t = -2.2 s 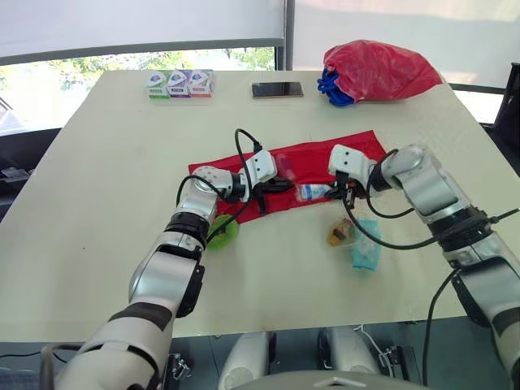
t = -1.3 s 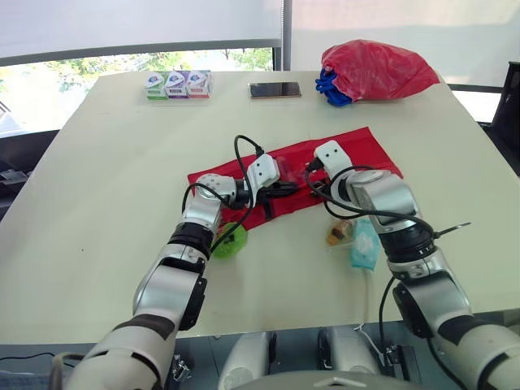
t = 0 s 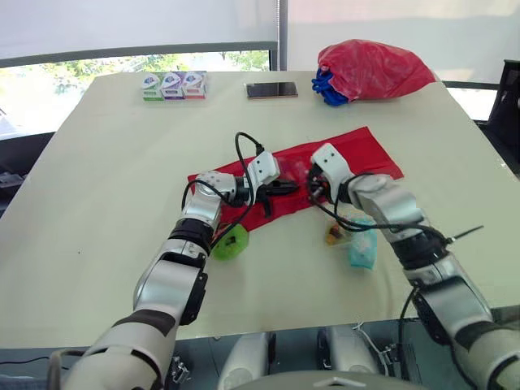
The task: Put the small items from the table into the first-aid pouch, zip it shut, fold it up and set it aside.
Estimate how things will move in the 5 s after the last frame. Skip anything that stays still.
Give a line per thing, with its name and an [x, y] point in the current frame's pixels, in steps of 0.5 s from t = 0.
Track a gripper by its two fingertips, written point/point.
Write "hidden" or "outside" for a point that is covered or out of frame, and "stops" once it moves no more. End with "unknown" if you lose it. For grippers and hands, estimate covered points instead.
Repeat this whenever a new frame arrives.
red first-aid pouch: [293, 182] [292, 183] [288, 184] [284, 185] [280, 186] [283, 187] [283, 187] [284, 188] [287, 189] [288, 190] [290, 193]
small white bottle: [301, 172] [297, 167] [291, 169] [285, 172] [279, 175] [283, 175] [283, 175] [284, 176] [286, 177] stops
wrapped amber bottle: [337, 232] [336, 232] [337, 232] [338, 232] [340, 232] [336, 230] [334, 228] [329, 223] [331, 226] [330, 222] [325, 210]
green donut zipper charm: [230, 242] [233, 243] [224, 241] [214, 240] [205, 238] [206, 239] [206, 239] [207, 240] [208, 241] [211, 244] [216, 252]
left gripper: [299, 188]/[298, 184] [300, 187]/[299, 184] [290, 189]/[290, 186] [281, 191]/[280, 188] [271, 193]/[271, 190] [275, 194]/[274, 191] [275, 195]/[274, 192] [276, 196]/[275, 193] [278, 197]/[277, 193] [280, 198]/[280, 195] [284, 201]/[284, 198]
right gripper: [308, 183]/[311, 179] [306, 179]/[310, 175] [330, 198]/[334, 181] [354, 217]/[359, 187] [378, 236]/[384, 193] [344, 240]/[337, 202] [338, 234]/[334, 216] [332, 226]/[333, 216] [334, 235]/[337, 215] [331, 234]/[334, 213] [322, 220]/[325, 203]

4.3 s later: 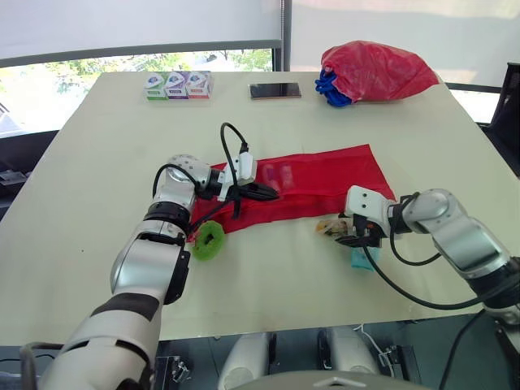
red first-aid pouch: [287, 189] [289, 192] [292, 194] [294, 196] [295, 197] [294, 197] [294, 197] [293, 197] [279, 188] [275, 188] [271, 187]
small white bottle: [286, 177] [288, 177] [289, 178] [290, 178] [289, 178] [287, 180] [287, 180] [284, 179] [271, 177] [271, 175] hidden
wrapped amber bottle: [331, 227] [327, 215] [322, 203] [317, 194] [314, 190] [312, 191] [303, 184] [297, 177] [284, 174] [283, 172] hidden
green donut zipper charm: [209, 241] [214, 249] [219, 257] [224, 264] [226, 266] [226, 267] [225, 267] [226, 268] [203, 249] [197, 238] [197, 236]
left gripper: [279, 197]/[278, 193] [283, 200]/[282, 196] [287, 203]/[286, 200] [290, 205]/[290, 202] [292, 205]/[291, 202] [290, 205]/[289, 202] [290, 206]/[289, 202] [290, 206]/[289, 202] [266, 197]/[266, 194] [268, 196]/[266, 170] [299, 201]/[293, 169]
right gripper: [335, 240]/[338, 216] [326, 225]/[329, 207] [317, 211]/[320, 198] [310, 200]/[313, 192] [307, 197]/[311, 192] [308, 202]/[312, 197] [314, 197]/[317, 194] [310, 197]/[313, 194] [372, 206]/[376, 202] [424, 239]/[448, 204] [427, 243]/[452, 206]

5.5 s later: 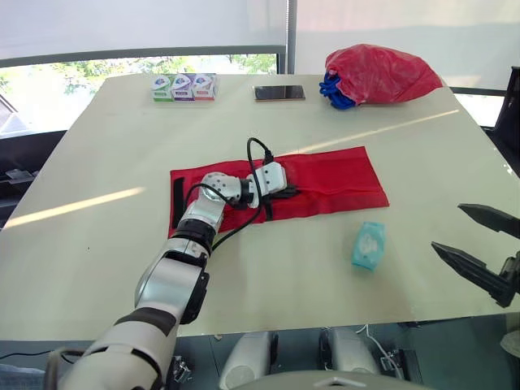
red first-aid pouch: [277, 188] [260, 194] [252, 193] [253, 193] [253, 193] [255, 192] [256, 190] [259, 191] [265, 192] [272, 194] [281, 201]
small white bottle: hidden [262, 179] [259, 178] [259, 177] hidden hidden hidden [263, 174] [266, 176] [272, 179] [279, 185]
light blue packet: [369, 246] [367, 245] [369, 246] [369, 246] [369, 246] [369, 247] [370, 247] [369, 246] [374, 242] [363, 216] [355, 226]
left gripper: [298, 193]/[297, 189] [278, 200]/[276, 197] [273, 197]/[271, 193] [283, 210]/[279, 177] [325, 206]/[321, 173] [328, 194]/[325, 175] [330, 182]/[328, 176] [333, 183]/[332, 180] [337, 188]/[336, 184] [344, 193]/[343, 190] [353, 205]/[352, 202]
right gripper: [431, 242]/[457, 206] [435, 248]/[463, 214] [434, 249]/[464, 214] [434, 250]/[464, 215] [432, 248]/[463, 213] [422, 247]/[455, 217] [412, 247]/[446, 222] [369, 253]/[402, 245] [364, 252]/[380, 250] [353, 228]/[361, 227] [346, 236]/[353, 234]

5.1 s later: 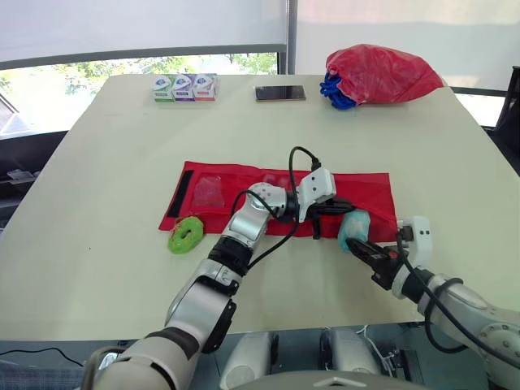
red first-aid pouch: [283, 202] [287, 210] [299, 215] [298, 212] [302, 214] [302, 214] [304, 214] [320, 214] [352, 217] stops
small white bottle: [280, 186] [286, 192] hidden hidden hidden [302, 198] [305, 199] [319, 200] [347, 203] stops
wrapped amber bottle: hidden hidden hidden hidden hidden [317, 197] [319, 198] [334, 200] [362, 202] stops
light blue packet: [354, 230] [370, 204] [379, 201] [379, 201] [382, 201] [380, 202] [382, 201] [398, 201] [428, 203] stops
green donut zipper charm: [186, 235] [189, 243] [199, 258] [201, 261] [204, 260] [204, 260] [205, 261] [217, 261] [249, 263] stops
left gripper: [355, 208]/[353, 205] [364, 219]/[362, 215] [373, 214]/[371, 211] [381, 211]/[379, 206] [361, 217]/[359, 197] [297, 218]/[295, 180] [241, 226]/[245, 183] [241, 228]/[246, 183] [242, 229]/[248, 184] [242, 227]/[248, 183] [249, 225]/[252, 194]
right gripper: [345, 240]/[352, 237] [358, 222]/[364, 219] [363, 223]/[373, 218] [380, 240]/[410, 225] [427, 238]/[464, 218] [419, 238]/[451, 222] [403, 237]/[426, 228] [434, 232]/[438, 229] [466, 234]/[470, 231] [459, 232]/[497, 227] [434, 228]/[467, 210]

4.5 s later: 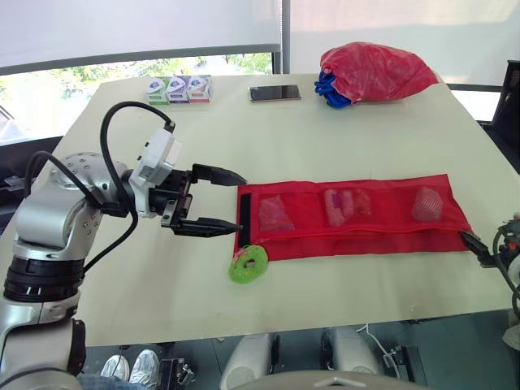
red first-aid pouch: [350, 218] [352, 218] [354, 219] [357, 219] [363, 217] [368, 214] [371, 213] [367, 211] [359, 210] [352, 210] [344, 210]
small white bottle: [347, 203] [349, 204] [352, 204] [354, 205] [358, 202] [361, 200] [364, 198] [360, 197] [355, 197] [348, 197] [342, 197]
wrapped amber bottle: [362, 202] [365, 203] [367, 203] [370, 204] [373, 201] [376, 199] [378, 197] [375, 196] [370, 196] [363, 197] [357, 196]
light blue packet: [427, 205] [430, 206] [432, 207] [435, 208] [438, 208] [442, 209] [444, 208] [441, 205] [434, 201] [428, 201] [422, 202]
green donut zipper charm: [249, 264] [251, 264] [253, 264] [256, 263] [262, 258] [269, 254] [272, 250] [283, 246] [306, 238] [353, 232] [439, 237]
left gripper: [242, 227]/[248, 183] [249, 225]/[252, 194] [257, 222]/[257, 205] [264, 219]/[262, 216] [269, 213]/[266, 211] [274, 208]/[271, 206] [277, 205]/[275, 203] [274, 210]/[271, 207] [265, 217]/[262, 214] [256, 219]/[254, 216] [249, 218]/[246, 216]
right gripper: [459, 232]/[497, 227] [434, 228]/[467, 210] [410, 223]/[438, 193] [385, 219]/[408, 175] [340, 237]/[358, 196] [294, 254]/[309, 216] [263, 275]/[281, 244] [266, 263]/[285, 242] [296, 250]/[300, 243] [344, 242]/[349, 237] [426, 246]/[432, 242]

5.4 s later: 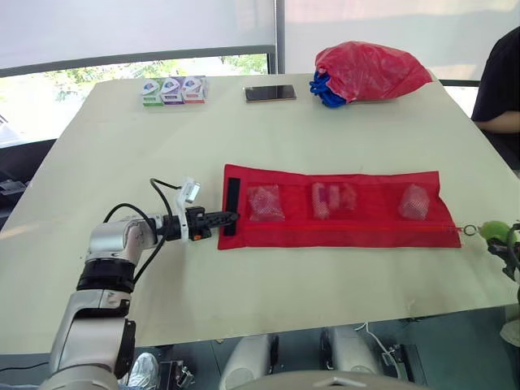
red first-aid pouch: [336, 209] [324, 205] [305, 203] [297, 202] [297, 202] [296, 202] [293, 201] [290, 200] [316, 204] [321, 203] [299, 207]
small white bottle: [334, 197] [323, 193] [303, 190] [297, 189] [297, 189] [296, 188] [294, 187] [291, 186] [312, 192] [326, 196] hidden
wrapped amber bottle: [349, 196] [337, 192] [318, 189] [311, 188] [311, 188] [311, 188] [308, 187] [305, 186] [327, 191] [342, 195] hidden
light blue packet: [414, 202] [401, 193] [380, 193] [374, 192] [373, 191] [372, 191] [370, 189] [367, 188] [392, 190] hidden hidden
green donut zipper charm: [498, 234] [488, 217] [431, 214] [427, 214] [427, 213] [427, 212] [423, 209] [418, 206] [444, 213] [421, 176] [352, 180]
left gripper: [240, 217]/[237, 214] [228, 215]/[226, 213] [209, 214]/[206, 212] [204, 213]/[201, 211] [235, 214]/[237, 189] [260, 215]/[265, 171] [261, 216]/[267, 170] [261, 217]/[269, 169] [269, 202]/[270, 157] [271, 189]/[267, 148] [266, 186]/[261, 145]
right gripper: [487, 246]/[492, 240] [478, 230]/[481, 222] [483, 225]/[486, 218] [424, 211]/[455, 210] [410, 222]/[440, 222] [398, 229]/[426, 230] [398, 222]/[417, 221] [399, 215]/[408, 212] [429, 212]/[434, 208] [407, 183]/[413, 180] [340, 203]/[345, 199]

